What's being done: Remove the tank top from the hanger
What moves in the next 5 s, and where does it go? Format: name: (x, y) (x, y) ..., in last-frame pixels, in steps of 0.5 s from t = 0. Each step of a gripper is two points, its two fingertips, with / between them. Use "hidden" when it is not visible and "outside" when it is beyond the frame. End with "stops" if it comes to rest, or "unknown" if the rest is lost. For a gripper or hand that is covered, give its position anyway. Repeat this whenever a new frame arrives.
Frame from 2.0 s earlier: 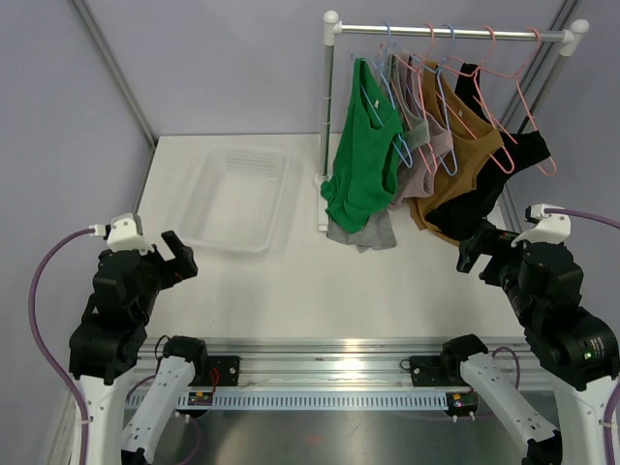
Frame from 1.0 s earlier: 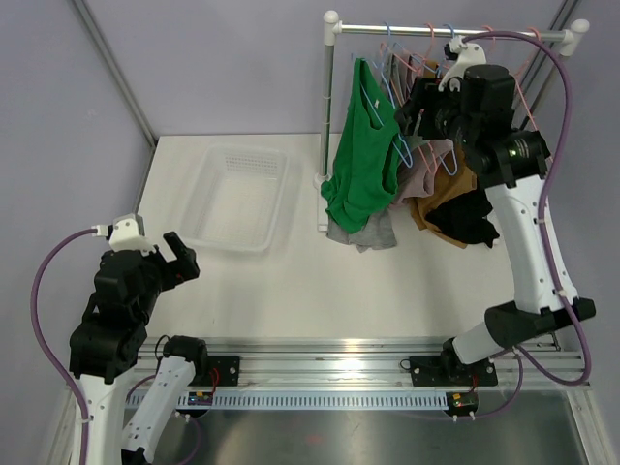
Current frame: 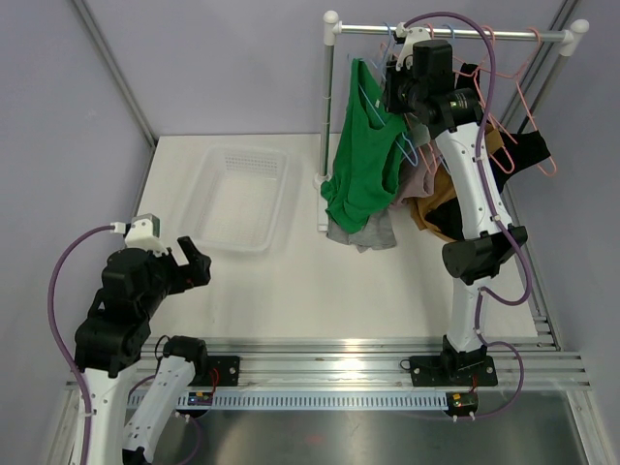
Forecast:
green tank top: (364, 155) (364, 155) (364, 155) (365, 153) (366, 144) (389, 184) (407, 255) (399, 281) (399, 283) (393, 281) (370, 277)
blue wire hanger: (385, 99) (386, 99) (386, 99) (390, 96) (399, 86) (423, 148) (440, 221) (424, 247) (421, 252) (417, 255) (396, 236)
robot's left gripper: (172, 265)/(209, 258) (174, 264)/(211, 257) (177, 264)/(213, 258) (177, 264)/(214, 258) (177, 264)/(214, 258) (189, 246)/(224, 244) (262, 208)/(292, 222) (327, 193)/(361, 218) (352, 200)/(364, 208) (331, 190)/(332, 190) (293, 197)/(293, 197)
robot's right gripper: (384, 99)/(390, 98) (385, 99)/(389, 98) (384, 97)/(390, 96) (388, 94)/(388, 94) (401, 77)/(401, 77) (429, 141)/(429, 141) (454, 227)/(454, 227) (428, 249)/(428, 249) (425, 255)/(425, 255) (424, 261)/(424, 261) (409, 270)/(409, 270)

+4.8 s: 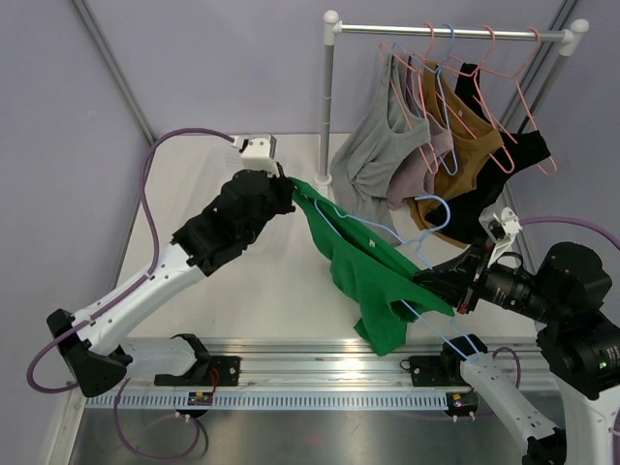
green tank top: (373, 269) (366, 287) (350, 300) (341, 301) (340, 301) (340, 301) (340, 301) (340, 301) (342, 301) (340, 269) (273, 199)
blue wire hanger: (406, 266) (385, 201) (437, 113) (413, 151) (401, 114) (393, 87) (389, 94) stops
robot's left gripper: (290, 181)/(290, 181) (305, 233)/(305, 233) (298, 265)/(302, 266) (226, 241)/(264, 251) (219, 251)/(257, 262) (219, 251)/(256, 261) (235, 252)/(272, 262) (317, 286)/(347, 306) (337, 308)/(361, 323) (342, 284)/(343, 284) (254, 157)/(254, 157)
robot's right gripper: (415, 274)/(415, 274) (399, 225)/(399, 225) (439, 146)/(439, 146) (416, 164)/(416, 164) (399, 99)/(399, 99) (388, 86)/(388, 86) (372, 93)/(409, 91) (429, 178)/(467, 173) (415, 256)/(441, 239) (422, 266)/(447, 246) (426, 261)/(455, 245)

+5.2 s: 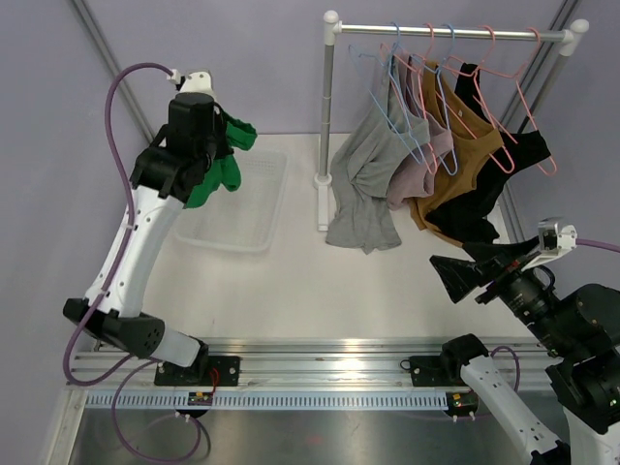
green tank top: (215, 160) (237, 179) (240, 208) stops
grey tank top: (373, 165) (373, 165) (373, 165) (373, 165) (373, 165) (373, 165) (373, 160) (389, 166) (408, 197) (401, 257) (397, 269)
pink wire hanger: (413, 99) (413, 99) (413, 99) (413, 99) (412, 99) (412, 99) (414, 88) (443, 104) (467, 166) (432, 242) (416, 258)
robot's left gripper: (219, 138)/(220, 138) (214, 157)/(236, 154) (198, 164)/(236, 159) (194, 231)/(230, 230) (202, 234)/(237, 234) (203, 234)/(238, 234) (203, 233)/(238, 234) (203, 234)/(238, 235) (212, 226)/(246, 229) (292, 210)/(324, 233) (333, 197)/(365, 221)
robot's right gripper: (434, 254)/(464, 242) (436, 235)/(469, 230) (426, 172)/(465, 176) (434, 116)/(457, 119) (421, 95)/(436, 95) (416, 103)/(420, 103) (419, 94)/(419, 94) (448, 106)/(448, 106) (474, 177)/(474, 177) (446, 252)/(446, 252) (427, 267)/(427, 267)

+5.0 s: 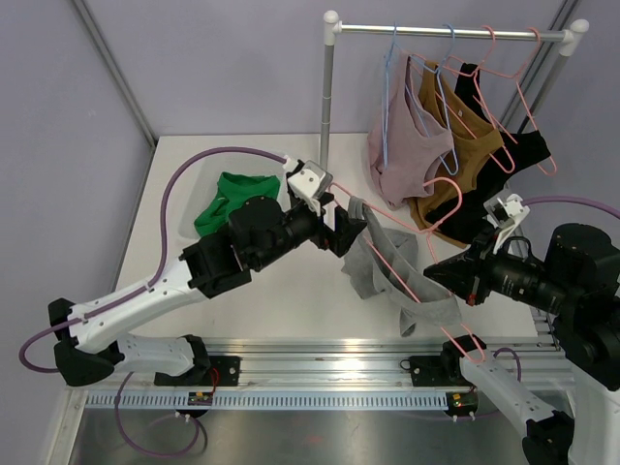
grey tank top: (396, 269) (394, 269) (362, 261) (353, 285) (344, 286) stops
pink wire hanger: (415, 259) (412, 259) (390, 261) (373, 186) (421, 125) (405, 149) (381, 99) (385, 86) (383, 93) stops
robot's left gripper: (334, 197)/(365, 221) (347, 202)/(347, 202) (267, 180)/(267, 180) (306, 243)/(306, 243) (302, 258)/(317, 266) (234, 237)/(272, 252) (219, 249)/(256, 266) (218, 248)/(254, 264) (221, 246)/(256, 260) (231, 244)/(267, 257) (304, 275)/(335, 293)
robot's right gripper: (427, 268)/(427, 268) (425, 267)/(425, 267) (409, 276)/(409, 276) (387, 214)/(387, 214) (435, 155)/(435, 155) (408, 161)/(408, 161) (383, 105)/(383, 105) (388, 93)/(388, 93) (384, 100)/(384, 100) (375, 96)/(405, 95) (431, 179)/(472, 177)

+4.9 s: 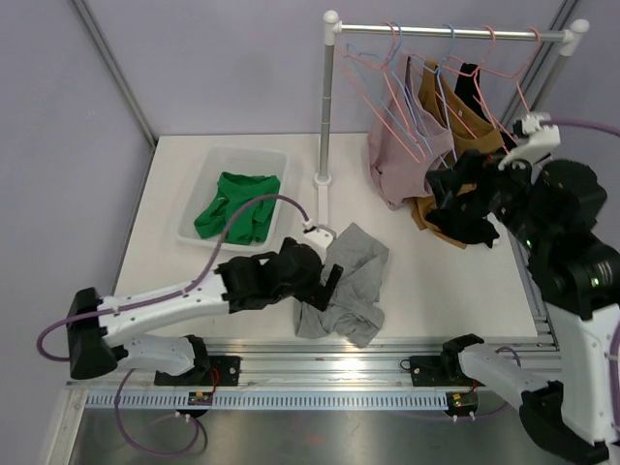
grey tank top: (342, 289) (346, 290) (342, 274) (295, 200) (213, 175) (228, 191) (237, 200) stops
robot's left gripper: (300, 272)/(331, 291) (335, 295)/(359, 311) (336, 280)/(337, 280) (265, 183)/(267, 183) (196, 147)/(198, 146) (224, 172)/(227, 172) (220, 185)/(252, 182) (194, 216)/(231, 217) (211, 249)/(244, 252) (216, 248)/(249, 252) (216, 248)/(249, 252)
robot's right gripper: (429, 172)/(470, 170) (424, 239)/(457, 228) (426, 249)/(458, 235) (425, 249)/(458, 235) (429, 240)/(463, 230) (418, 193)/(452, 192) (425, 161)/(466, 163) (442, 131)/(474, 134) (437, 106)/(456, 105) (431, 104)/(434, 104) (431, 97)/(431, 97)

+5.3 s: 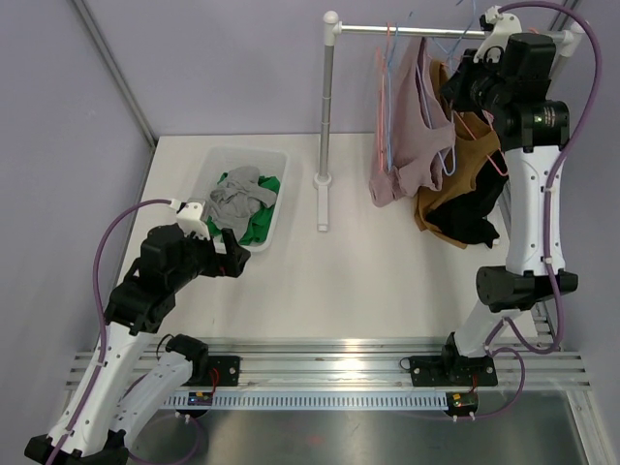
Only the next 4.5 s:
mauve tank top: (411, 134) (414, 188) (413, 254) (410, 295) (409, 293) (407, 291) (404, 290) (388, 282) (360, 270) (360, 289)
blue wire hanger: (439, 83) (441, 152) (431, 228) (423, 275) (419, 272) (416, 270) (412, 269) (402, 263) (386, 254) (406, 181)
robot's left gripper: (216, 248)/(249, 252) (224, 235)/(258, 242) (334, 221)/(369, 248) (367, 211)/(394, 232) (361, 214)/(392, 237) (353, 212)/(382, 234) (361, 215)/(373, 223) (323, 199)/(324, 199) (283, 194)/(284, 194) (331, 268)/(331, 269)
robot's right gripper: (444, 89)/(444, 89) (457, 178)/(458, 178) (441, 264)/(442, 264) (425, 285)/(425, 285) (425, 282)/(425, 282) (423, 278)/(424, 278) (418, 280)/(418, 280) (409, 271)/(409, 271) (397, 269)/(397, 269) (396, 211)/(396, 211)

